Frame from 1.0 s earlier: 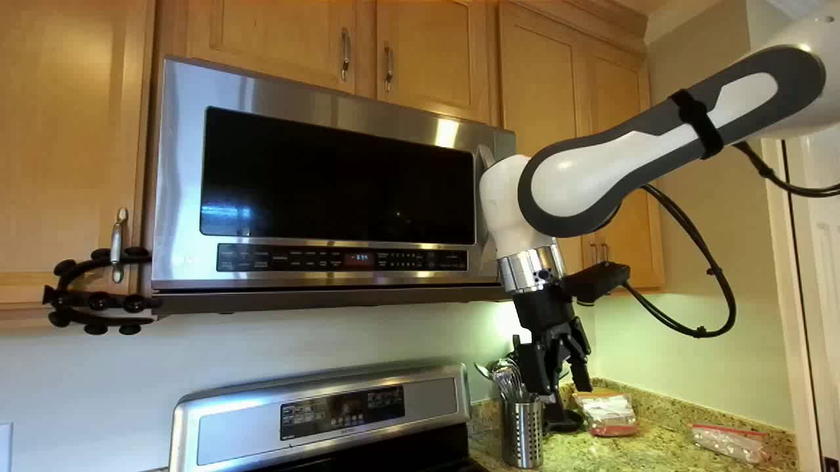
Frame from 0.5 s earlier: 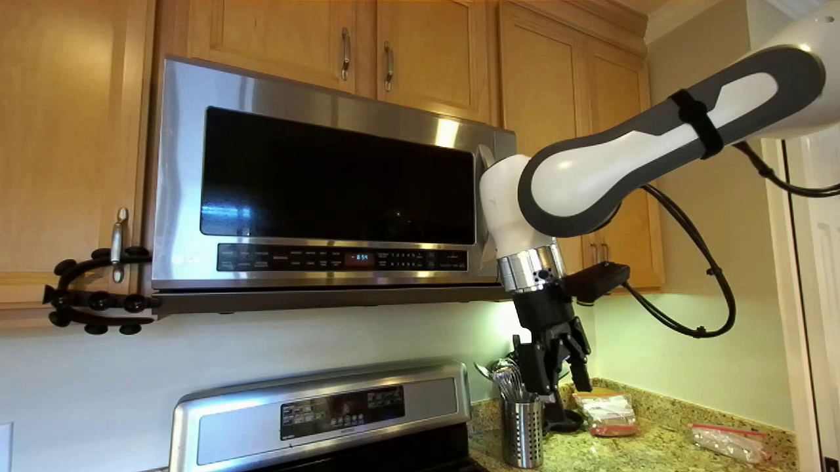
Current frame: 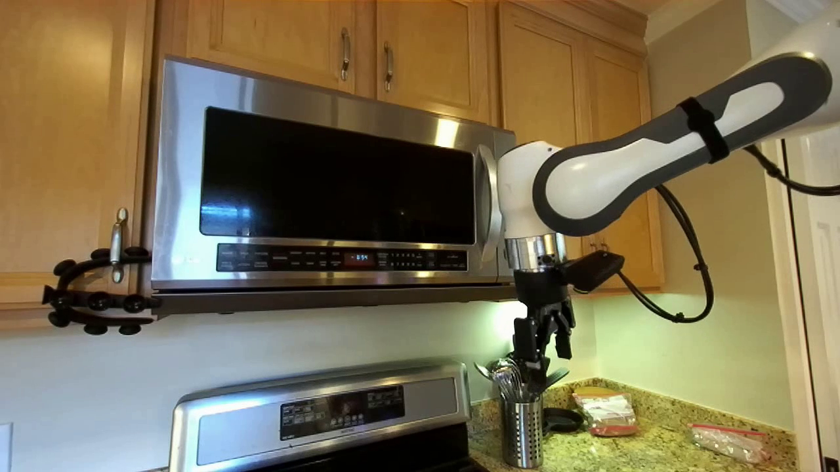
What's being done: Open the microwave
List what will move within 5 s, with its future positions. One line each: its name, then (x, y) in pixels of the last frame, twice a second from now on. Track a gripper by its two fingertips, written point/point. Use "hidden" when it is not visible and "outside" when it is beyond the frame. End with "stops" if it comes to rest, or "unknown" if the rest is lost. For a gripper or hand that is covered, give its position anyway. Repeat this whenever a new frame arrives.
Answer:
gripper: (563, 360)/(540, 383) (560, 303)/(539, 325) (560, 300)/(539, 322) (539, 290)/(516, 309) (531, 261)/(503, 274) (520, 242)/(487, 248) (512, 230)/(479, 234) (509, 212)/(475, 216) (517, 218)/(484, 223) (510, 220)/(486, 225) (498, 227)/(484, 229)

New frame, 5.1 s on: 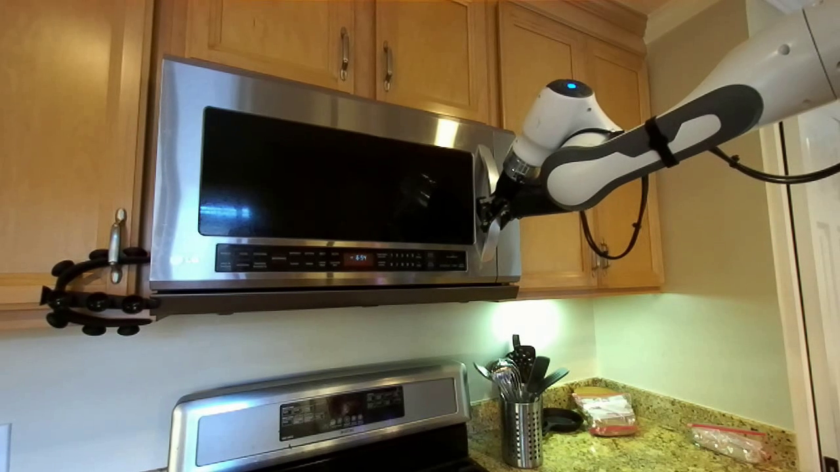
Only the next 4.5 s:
stainless steel microwave door: (331, 187) (331, 187) (335, 183) (340, 179) (345, 177) stops
gripper: (498, 228)/(484, 229) (498, 229)/(485, 230) (519, 225)/(504, 227) (535, 220)/(519, 222) (553, 246)/(519, 254) (584, 250)/(543, 265) (618, 238)/(573, 255) (625, 236)/(579, 252) (633, 220)/(591, 233) (662, 197)/(622, 205)

